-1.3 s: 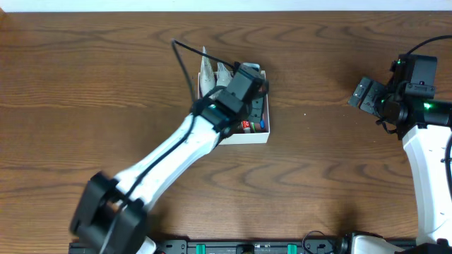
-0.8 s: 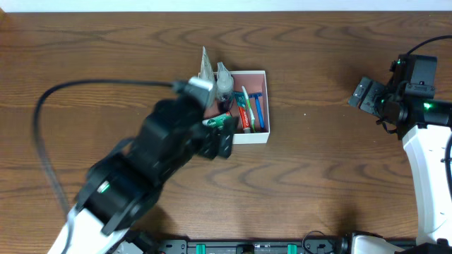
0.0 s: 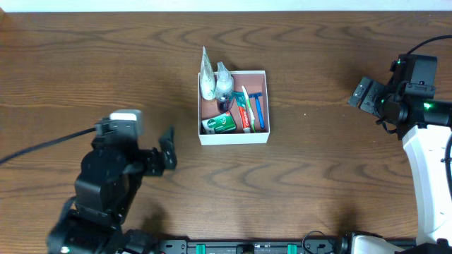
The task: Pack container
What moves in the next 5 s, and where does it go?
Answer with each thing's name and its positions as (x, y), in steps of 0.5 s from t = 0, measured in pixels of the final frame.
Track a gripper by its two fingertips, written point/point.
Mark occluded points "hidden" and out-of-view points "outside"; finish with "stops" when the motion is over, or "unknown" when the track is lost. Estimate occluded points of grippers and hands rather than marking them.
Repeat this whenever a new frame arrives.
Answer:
left gripper: (117, 133)/(172, 127) (113, 139)/(157, 132) (111, 145)/(148, 136) stops
right gripper: (359, 95)/(393, 109) (359, 95)/(393, 109) (359, 95)/(393, 109) (359, 95)/(393, 109) (359, 96)/(393, 110) (382, 100)/(425, 117) (382, 110)/(428, 125) (356, 124)/(398, 131) (335, 135)/(374, 137) (331, 138)/(372, 139) (330, 140)/(371, 140)

